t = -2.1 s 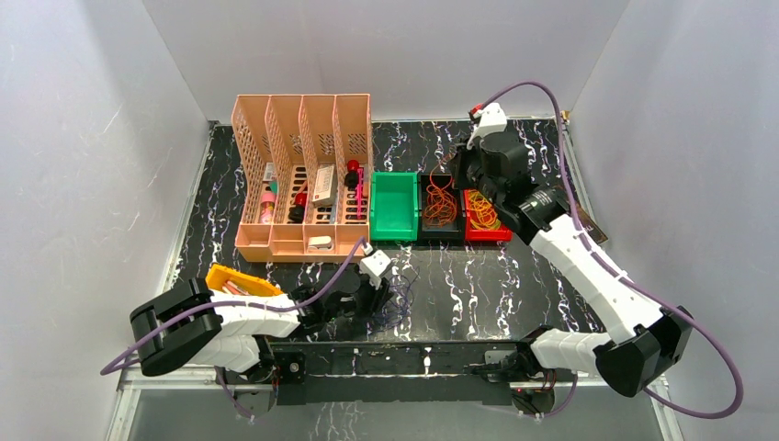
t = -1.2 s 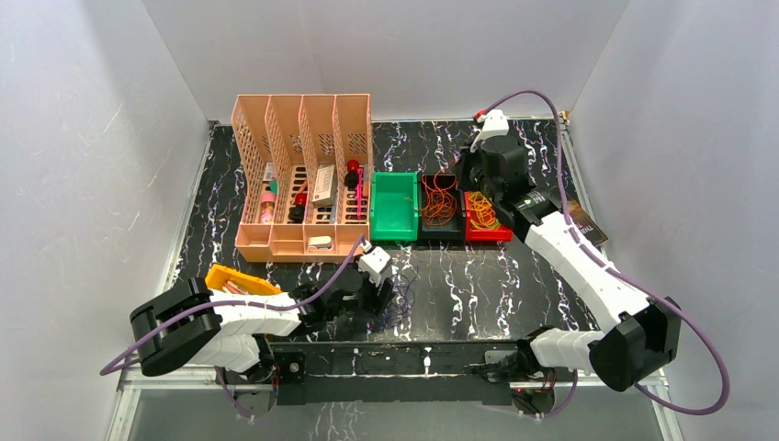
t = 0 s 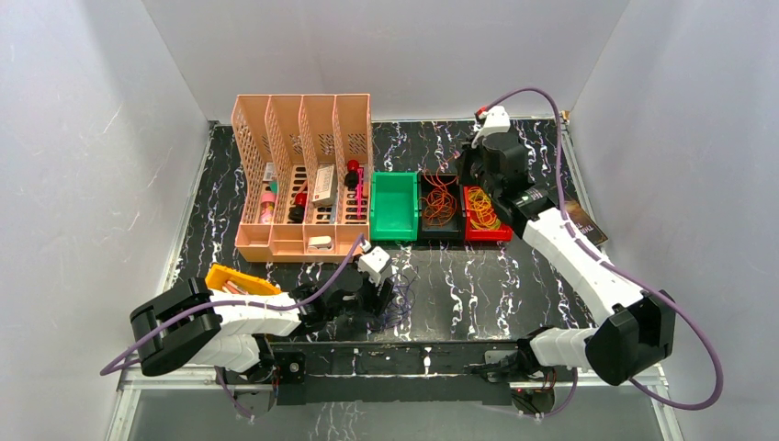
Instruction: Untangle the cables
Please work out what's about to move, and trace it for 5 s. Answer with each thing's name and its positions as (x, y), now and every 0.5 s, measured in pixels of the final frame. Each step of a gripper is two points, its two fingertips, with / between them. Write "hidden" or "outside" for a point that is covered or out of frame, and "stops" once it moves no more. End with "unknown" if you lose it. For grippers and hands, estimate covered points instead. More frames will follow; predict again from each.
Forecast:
thin purple cable: (392, 308) (392, 308) (392, 308) (392, 308) (392, 306) (393, 302) (392, 301) (392, 301) (393, 301) (396, 296) (401, 281)
thin black cable: (400, 295) (400, 295) (400, 295) (400, 295) (401, 294) (403, 291) (405, 290) (405, 292) (404, 291) (403, 286) (406, 272)
robot's left gripper: (379, 279)/(395, 293) (379, 279)/(396, 294) (379, 278)/(397, 293) (373, 272)/(398, 291) (368, 256)/(399, 276) (367, 257)/(398, 276) (360, 261)/(392, 280) (361, 261)/(393, 280) (362, 261)/(394, 280) (367, 255)/(395, 279) (385, 240)/(410, 271)
robot's right gripper: (456, 161)/(456, 161) (446, 192)/(446, 192) (441, 205)/(441, 205) (438, 201)/(440, 201) (446, 183)/(456, 182) (442, 231)/(451, 228) (426, 262)/(434, 261) (421, 271)/(434, 273) (426, 273)/(426, 273) (423, 239)/(423, 239) (420, 221)/(420, 221)

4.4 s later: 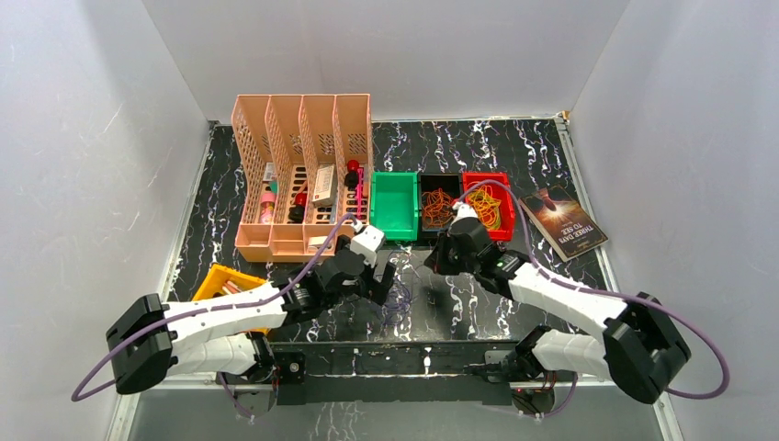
thin purple cable: (394, 300) (400, 284) (405, 275) (409, 275) (413, 276) (415, 277) (416, 278) (413, 273) (410, 259) (407, 251) (405, 251)
thin black cable: (402, 289) (405, 275) (408, 266) (410, 264) (412, 263) (413, 265) (415, 266) (413, 260) (410, 255) (407, 260) (403, 267)
robot's left gripper: (363, 261)/(394, 281) (374, 246)/(401, 274) (388, 238)/(412, 268) (386, 237)/(408, 262) (398, 252)/(408, 265) (403, 257)/(407, 261) (404, 250)/(416, 266) (417, 255)/(421, 261) (411, 247)/(412, 249) (405, 223)/(407, 224) (413, 217)/(414, 218)
robot's right gripper: (426, 262)/(426, 262) (420, 224)/(420, 224) (421, 213)/(421, 213) (419, 216)/(419, 216) (423, 214)/(423, 214) (429, 211)/(429, 211) (429, 211)/(429, 211) (429, 212)/(429, 212) (447, 209)/(455, 207) (448, 228)/(466, 223) (409, 246)/(422, 232)

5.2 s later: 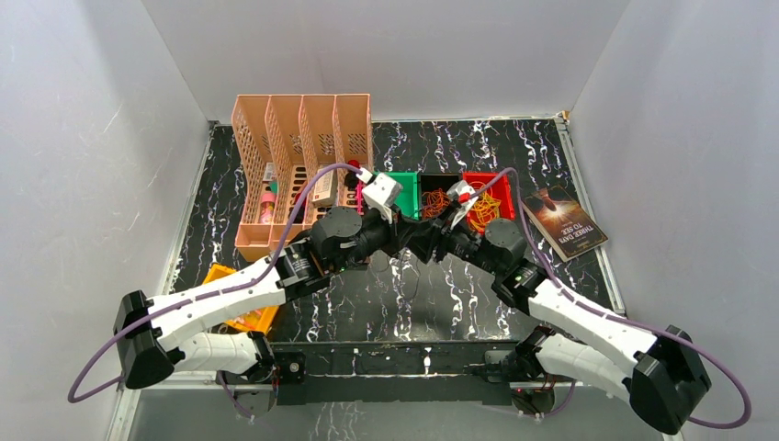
thin purple cable: (404, 252) (402, 265) (396, 278) (400, 278) (399, 279) (399, 271) (401, 258) (401, 260) (400, 265) (400, 270) (402, 275)
thin black cable: (400, 269) (405, 270) (400, 274) (406, 272) (407, 273) (409, 260) (413, 235) (408, 214) (402, 196) (399, 188) (400, 195)
robot's left gripper: (420, 224)/(422, 225) (417, 219)/(418, 221) (411, 195)/(413, 196) (412, 196)/(413, 197) (416, 188)/(418, 190) (415, 168)/(417, 170) (408, 136)/(410, 138) (402, 108)/(404, 110) (377, 72)/(380, 74) (350, 41)/(353, 43) (395, 94)/(397, 96)
robot's right gripper: (399, 235)/(409, 225) (405, 244)/(410, 241) (421, 271)/(435, 263) (422, 254)/(440, 241) (403, 239)/(422, 226) (394, 237)/(402, 233) (415, 272)/(421, 270) (433, 290)/(437, 289) (433, 291)/(436, 290) (433, 290)/(436, 289) (428, 270)/(438, 266)

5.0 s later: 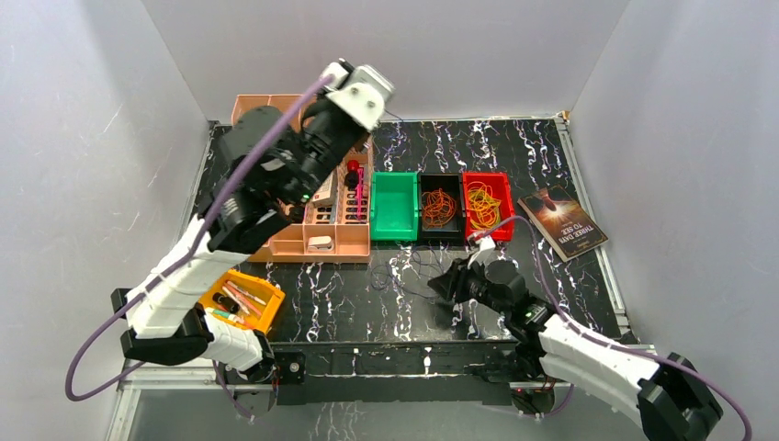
thin black cable: (400, 195) (400, 197) (399, 197) (399, 195) (399, 194) (398, 199) (393, 204) (392, 204) (391, 205) (389, 207) (389, 211)
robot's left gripper: (382, 77)/(385, 79) (391, 93)/(393, 95) (389, 85)/(391, 86) (387, 82)/(388, 83) (392, 46)/(394, 48) (396, 51)/(398, 52) (401, 108)/(403, 110) (405, 121)/(407, 122) (424, 112)/(425, 114) (406, 126)/(407, 127) (384, 141)/(386, 142)
robot's right gripper: (429, 280)/(437, 278) (435, 265)/(447, 261) stops

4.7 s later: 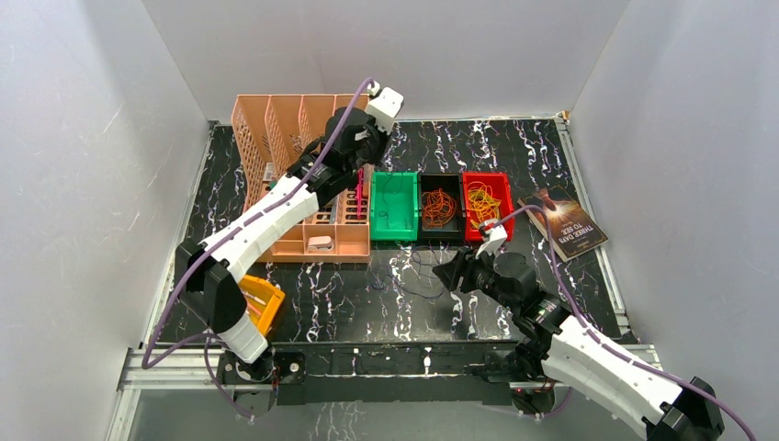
robot's left gripper: (384, 137)/(386, 138) (389, 160)/(391, 161) (394, 178)/(396, 178) (397, 199)/(399, 200) (391, 190)/(403, 197) (387, 176)/(405, 187) (366, 189)/(386, 200) (374, 247)/(393, 257) (375, 265)/(393, 274) (383, 271)/(390, 274) (392, 236)/(394, 237)
robot's right gripper: (434, 267)/(448, 263) (435, 266)/(449, 262) (436, 267)/(450, 263) (437, 265)/(451, 261) (437, 265)/(451, 261) (436, 267)/(451, 263) (425, 269)/(441, 265) (412, 260)/(428, 259) (413, 256)/(429, 254) (415, 255)/(430, 253) (423, 251)/(439, 250)

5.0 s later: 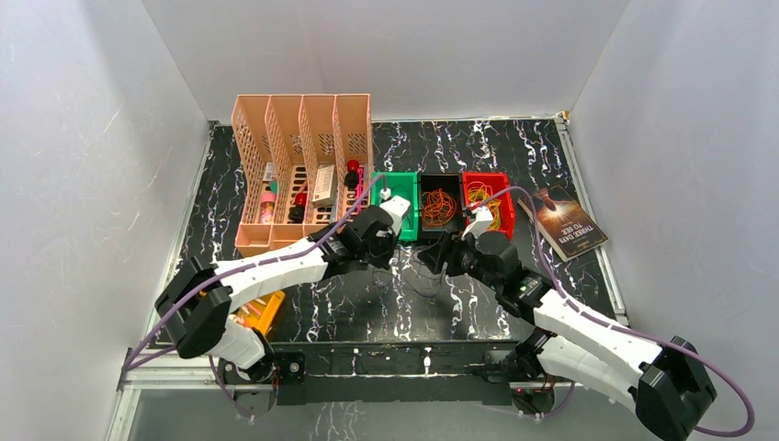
thin purple cable: (407, 273) (402, 256) (398, 240) (397, 232) (396, 224) (397, 209) (397, 193) (397, 199) (398, 204) (395, 197) (401, 196)
robot's left gripper: (392, 253)/(393, 254) (393, 208)/(394, 209) (393, 177)/(394, 178) (392, 146)/(394, 148) (396, 136)/(398, 137) (398, 119)/(400, 120) (394, 100)/(396, 102) (386, 82)/(389, 84) (360, 60)/(363, 61) (354, 89)/(357, 91) (380, 151)/(382, 152)
robot's right gripper: (419, 253)/(435, 251) (428, 251)/(446, 248) (423, 251)/(442, 244) (418, 243)/(437, 231) (405, 256)/(420, 240) (394, 233)/(411, 219) (395, 216)/(395, 216) (412, 248)/(412, 248) (431, 278)/(431, 278) (437, 238)/(437, 238) (423, 202)/(423, 202)

